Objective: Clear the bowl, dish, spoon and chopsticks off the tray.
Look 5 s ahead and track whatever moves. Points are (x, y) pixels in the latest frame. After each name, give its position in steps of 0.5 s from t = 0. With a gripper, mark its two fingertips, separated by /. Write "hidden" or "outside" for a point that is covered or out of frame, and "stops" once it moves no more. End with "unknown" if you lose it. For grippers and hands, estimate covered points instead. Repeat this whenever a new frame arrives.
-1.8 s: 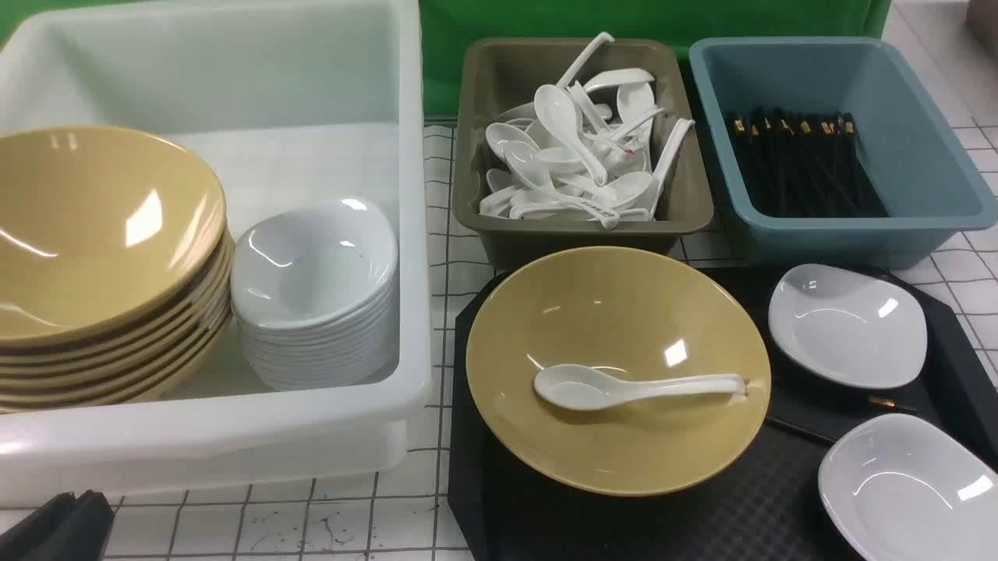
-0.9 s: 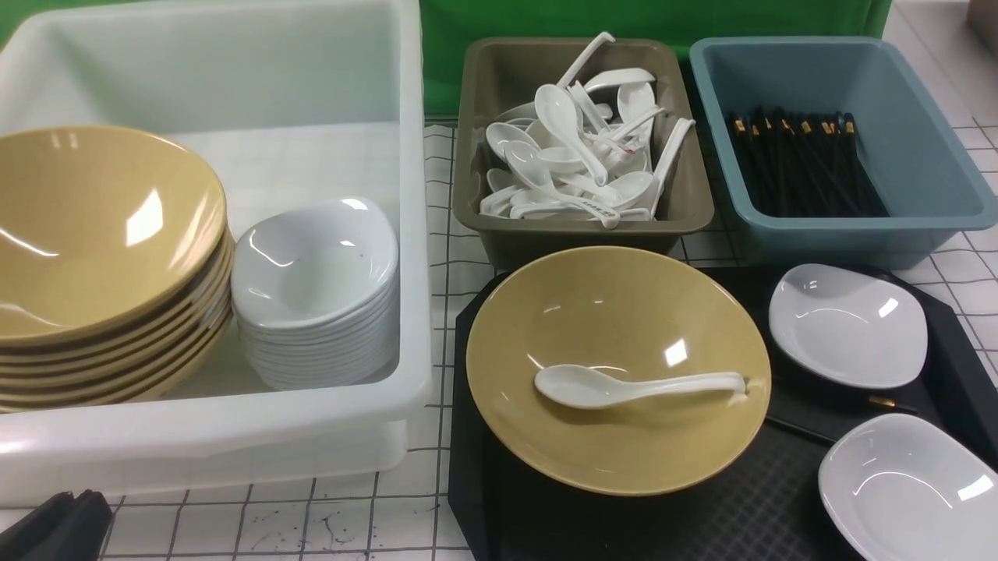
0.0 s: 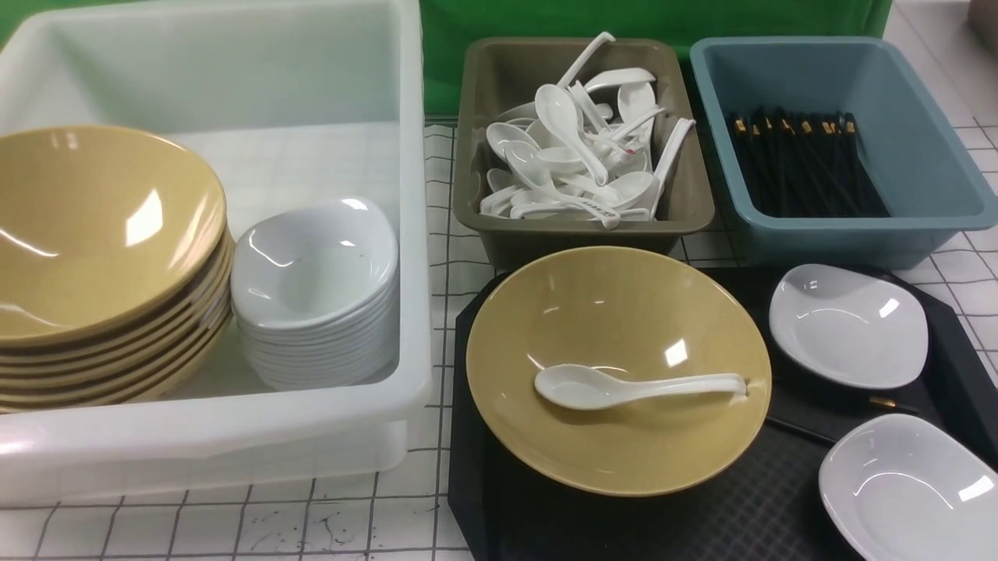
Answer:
white soup spoon: (636, 386) (636, 386) (636, 386) (633, 322) (629, 257) (594, 193) (558, 170) stops
large tan bowl: (618, 369) (618, 369) (618, 369) (618, 369) (618, 369) (618, 369) (618, 369) (629, 375) (650, 278) (249, 152) (104, 180)
robot's left gripper: outside outside (410, 260)/(410, 260) (656, 341)/(675, 388) (659, 379)/(661, 388) (641, 49)/(650, 56) (552, 162)/(604, 196) (525, 292)/(561, 324) (579, 192)/(581, 194) outside outside
robot's right gripper: outside outside outside (950, 446)/(955, 443) (948, 442)/(953, 439) (940, 433)/(946, 430) (930, 439)/(936, 436) (923, 440)/(929, 437) (922, 442)/(929, 439) (922, 440)/(929, 437) (923, 424)/(930, 422)

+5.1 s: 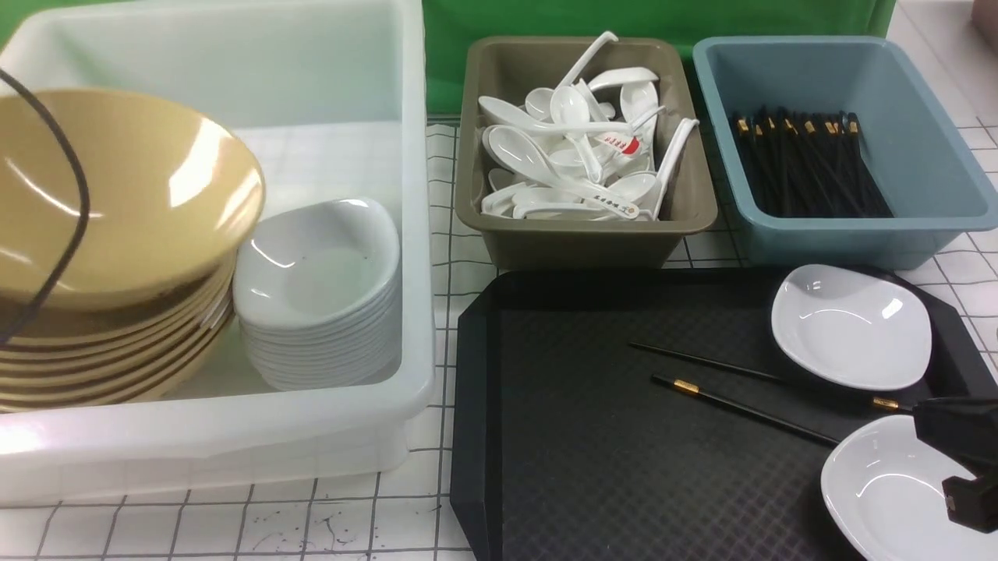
large tan bowl: (89, 196) (62, 218) stops
small white dish: (918, 497) (917, 497) (895, 496) (873, 496) (656, 392) (409, 272) (317, 250) (312, 259) stops
small white dish: (848, 326) (848, 326) (848, 326) (848, 326) (848, 326) (848, 326) (848, 326) (848, 326) (848, 326) (715, 305) (516, 273)
robot's left gripper: outside outside (79, 176)/(93, 181) outside outside outside outside outside (12, 319)/(12, 319) (14, 318)/(15, 318) (19, 307)/(20, 307)
robot's right gripper: (923, 422)/(931, 419) (996, 506)/outside (914, 458)/(992, 433) (917, 486)/(945, 477) (841, 307)/(850, 304) (428, 179)/(437, 176) (395, 197)/(426, 182) (832, 299)/(884, 289) (903, 360)/(950, 386) (870, 325)/(876, 329) (532, 147)/(540, 148)

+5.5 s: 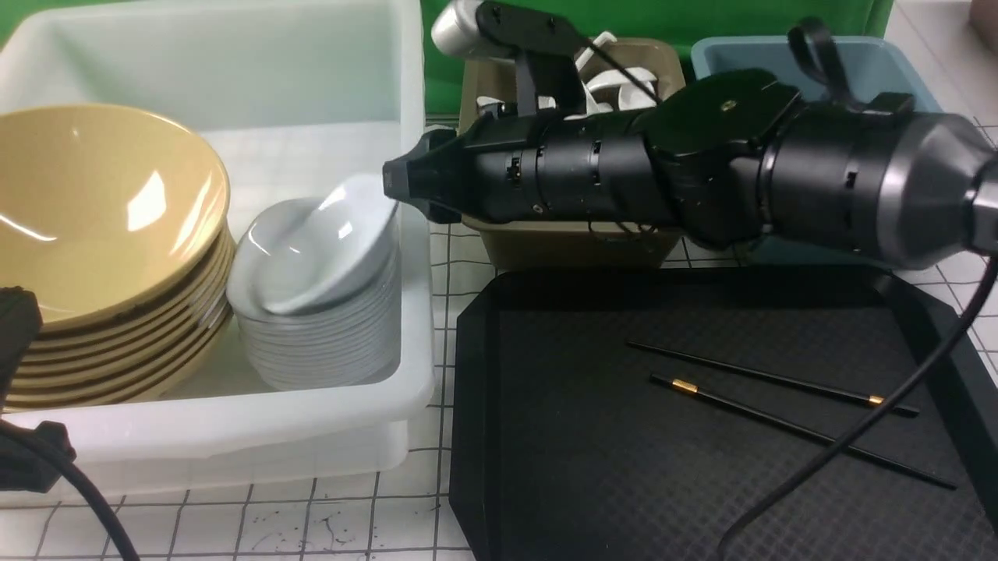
black chopstick with gold band: (803, 432) (803, 433) (805, 406) (813, 277) (822, 238) (831, 199) (839, 168) stops
black chopstick with gold band: (772, 379) (772, 379) (772, 379) (772, 378) (771, 377) (771, 375) (770, 374) (778, 377) (795, 252) (828, 185) (818, 165)
robot's right gripper: (388, 179)/(425, 177) (728, 360)/(753, 330) (716, 423)/(729, 408) (759, 108)/(767, 101) (818, 104)/(853, 88) (865, 431)/(895, 414) (838, 433)/(858, 415) (826, 406)/(837, 393) (829, 181)/(836, 173) (854, 144)/(888, 134) outside

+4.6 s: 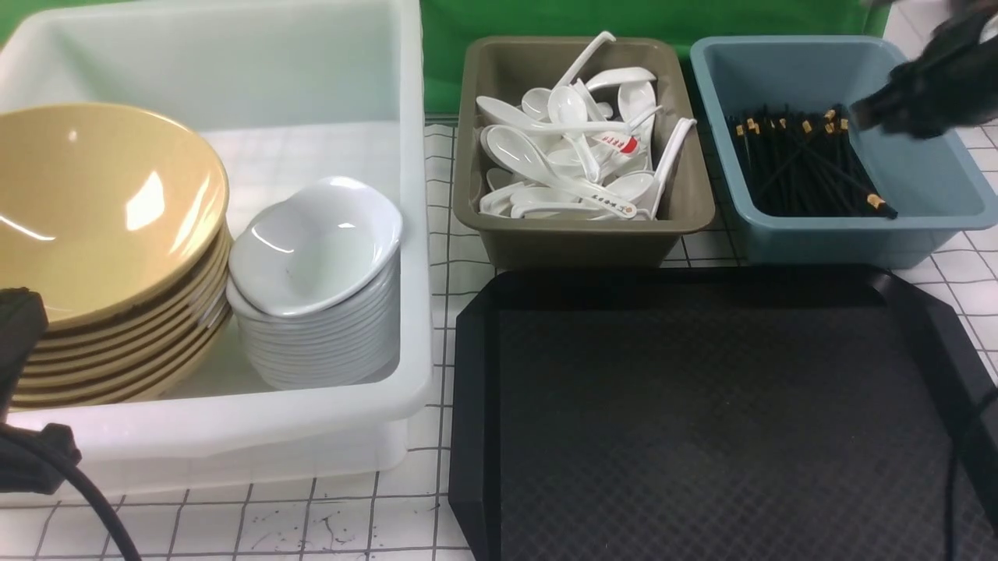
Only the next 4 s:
black chopstick with gold band: (834, 171) (814, 164) stops
robot's left gripper: (27, 309)/(28, 309) (27, 308)/(27, 308) (27, 308)/(27, 308) (26, 313)/(26, 313) (26, 314)/(26, 314) outside (65, 498)/(65, 498) (75, 506)/(75, 506) (75, 506)/(75, 506)
robot's right gripper: (889, 113)/(914, 106) outside outside outside outside stops

